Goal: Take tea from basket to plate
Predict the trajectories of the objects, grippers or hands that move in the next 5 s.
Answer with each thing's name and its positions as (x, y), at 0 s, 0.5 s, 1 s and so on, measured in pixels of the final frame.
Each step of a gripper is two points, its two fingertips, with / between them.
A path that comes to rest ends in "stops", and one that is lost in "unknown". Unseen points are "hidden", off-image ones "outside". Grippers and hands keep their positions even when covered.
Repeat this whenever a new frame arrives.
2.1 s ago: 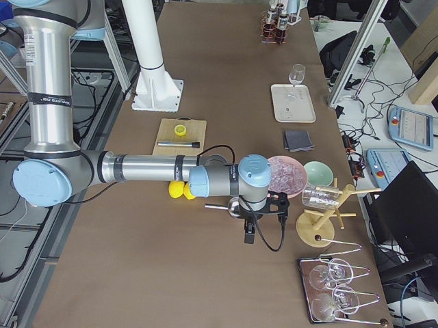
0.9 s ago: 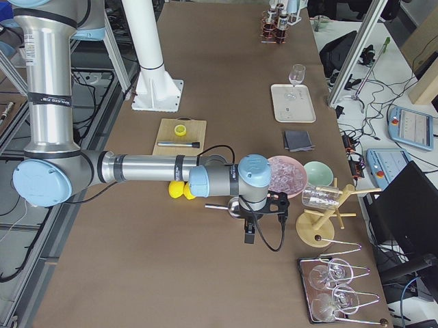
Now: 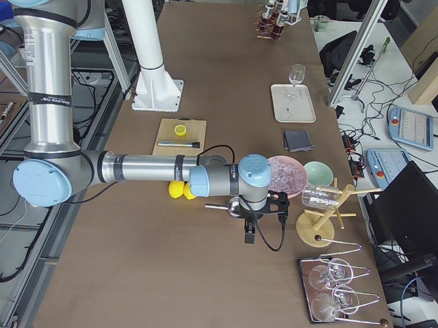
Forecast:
copper wire basket: (270, 23) (272, 19) (264, 26) (255, 34) (247, 43) (241, 55) (233, 69) (227, 81) (229, 83) stops
tea bottle with white cap: (279, 24) (281, 19) (273, 27) (265, 36) (257, 46) (251, 59) (244, 74) (237, 85) (239, 87) stops
tea bottle with white cap: (266, 17) (266, 14) (259, 21) (250, 28) (243, 37) (236, 49) (228, 63) (222, 75) (223, 77) (224, 79) hidden
tea bottle with white cap: (276, 14) (277, 10) (272, 16) (266, 22) (260, 30) (253, 42) (245, 56) (238, 69) stops
robot's left gripper: outside outside outside outside (261, 1)/(257, 1) (253, 17)/(249, 17) (241, 33)/(237, 33) (238, 43)/(234, 43) stops
robot's right gripper: (251, 216)/(249, 240) (251, 215)/(249, 239) (251, 216)/(249, 240) (250, 216)/(248, 240) (251, 213)/(252, 237) (260, 182)/(265, 203) (259, 145)/(266, 163) (258, 101)/(269, 116) (255, 85)/(271, 95) (251, 81)/(267, 88) (250, 69)/(264, 77)

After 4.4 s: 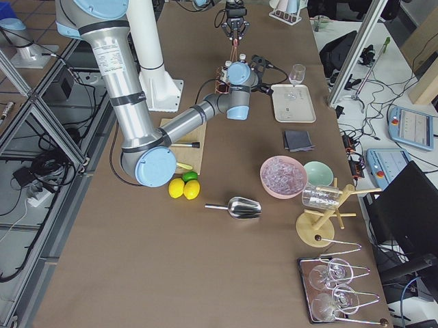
tea bottle with white cap: (240, 89) (240, 89) (240, 89) (240, 89) (240, 89) (240, 88) (242, 83) (243, 77) (253, 70) (265, 62) (281, 71)
robot's right gripper: (251, 82)/(267, 89) (250, 71)/(265, 79) (244, 64)/(258, 73) (238, 66)/(252, 75) (237, 68)/(250, 77) (240, 72)/(251, 78) (244, 74)/(249, 77) (245, 62)/(250, 65) (257, 50)/(262, 53) (271, 41)/(276, 44) (288, 50)/(293, 53)

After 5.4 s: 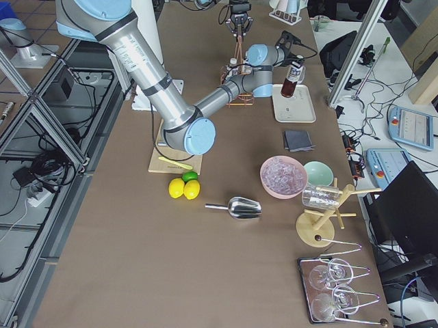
copper wire basket: (237, 83) (247, 67) (257, 51) (263, 43) (266, 36) (269, 28) (272, 24) (273, 26) (274, 29) stops
tea bottle with white cap: (292, 78) (293, 83) (293, 89) (296, 92) (294, 95) (293, 98) stops
tea bottle with white cap: (231, 77) (242, 62) (252, 47) (256, 37) (259, 30) (263, 23) (266, 19) (268, 22) (270, 24) stops
tea bottle with white cap: (246, 71) (256, 55) (266, 41) (270, 32) (273, 25) (275, 19) (277, 16) (280, 19) (282, 22) stops
robot's left gripper: (243, 42)/(239, 42) (253, 30)/(248, 31) (265, 13)/(261, 14) outside outside outside outside outside outside outside outside
robot's right gripper: (299, 59)/(304, 62) (298, 63)/(303, 67) (299, 70)/(303, 74) (302, 77)/(306, 81) (299, 81)/(303, 85) (297, 79)/(305, 86) (296, 74)/(307, 84) (303, 67)/(315, 78) (304, 92)/(311, 108) (281, 127)/(281, 142) (258, 165)/(255, 183)

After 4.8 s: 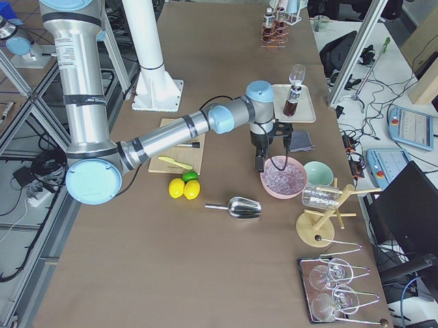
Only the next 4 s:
robot's right gripper: (266, 152)/(263, 168) (245, 190)/(245, 212) (239, 202)/(241, 226) (238, 204)/(239, 228) (238, 205)/(240, 229) (236, 208)/(238, 232) stops

